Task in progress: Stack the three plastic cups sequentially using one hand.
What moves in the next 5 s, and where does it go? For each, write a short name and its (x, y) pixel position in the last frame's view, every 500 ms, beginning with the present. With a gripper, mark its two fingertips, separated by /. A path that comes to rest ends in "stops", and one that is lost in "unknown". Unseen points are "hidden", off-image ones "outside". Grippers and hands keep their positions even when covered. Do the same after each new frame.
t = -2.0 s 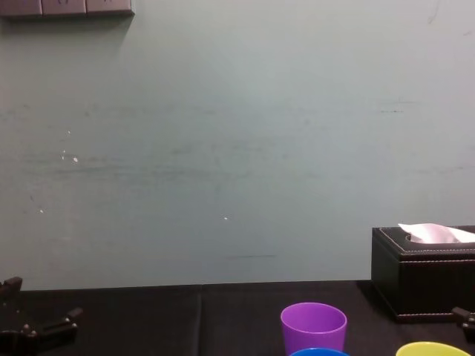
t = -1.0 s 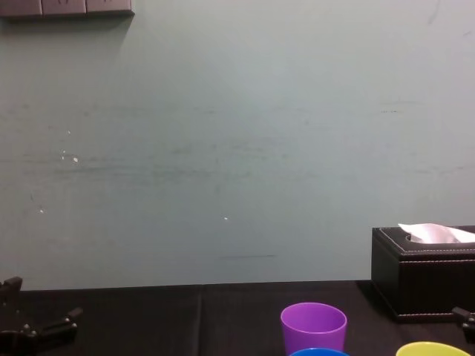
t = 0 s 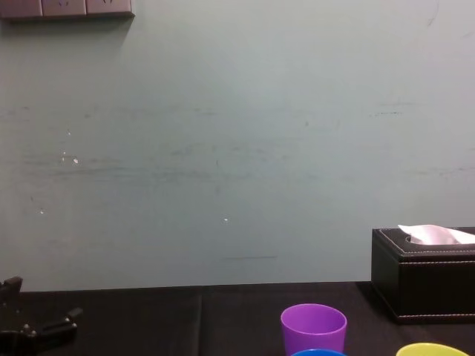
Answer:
yellow plastic cup: (433, 352) (433, 352) (433, 352) (433, 352) (433, 352) (433, 352) (430, 346) (418, 312) (405, 279) (369, 252) (320, 248)
right gripper: outside outside outside outside outside outside outside outside outside (332, 238)/(377, 220) (285, 234)/(327, 216)

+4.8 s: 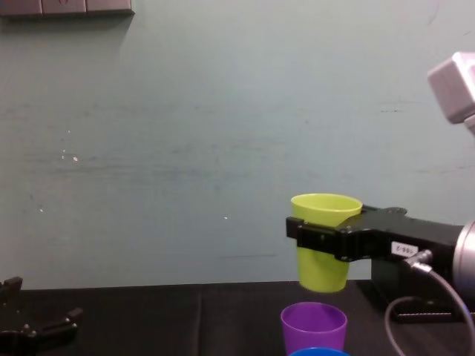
yellow plastic cup: (325, 241) (313, 257) (316, 276) (316, 290) (315, 304) (313, 313) (314, 335) stops
right gripper: (289, 227)/(332, 210) (278, 244)/(320, 225) (281, 262)/(323, 242) (282, 278)/(323, 257) (281, 294)/(322, 272) (279, 305)/(320, 282) (275, 307)/(325, 283) (283, 289)/(335, 265) (330, 293)/(382, 266) (393, 315)/(444, 284) outside

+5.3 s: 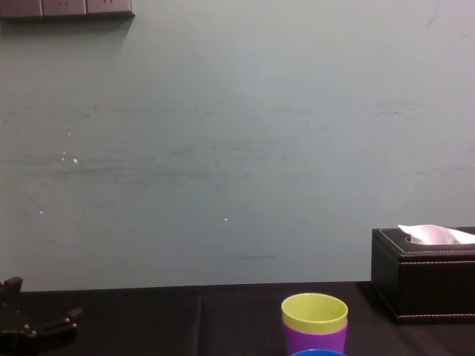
blue plastic cup: (319, 354) (319, 354) (319, 354) (319, 354) (319, 354) (317, 354) (313, 351) (318, 334) (315, 280) (313, 254) (311, 265)
right gripper: outside outside outside outside outside outside outside (284, 329)/(328, 297) (281, 271)/(324, 245) (282, 245)/(321, 223) (281, 256)/(318, 235)

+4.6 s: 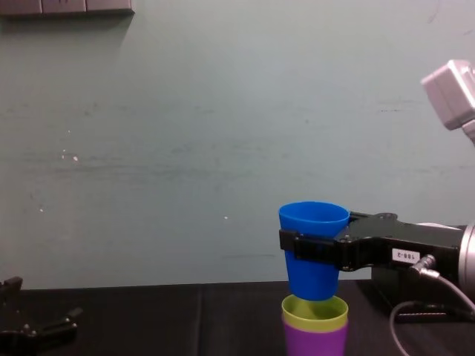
blue plastic cup: (313, 249) (311, 269) (309, 285) (309, 298) (310, 302) (312, 311) (315, 326) stops
right gripper: (283, 240)/(321, 219) (280, 261)/(317, 239) (279, 279)/(316, 256) (279, 293)/(316, 268) (280, 298)/(316, 273) (279, 302)/(318, 275) (277, 303)/(322, 274) (306, 262)/(357, 240) (368, 253)/(429, 235) (397, 296)/(464, 274) (389, 309)/(453, 286)

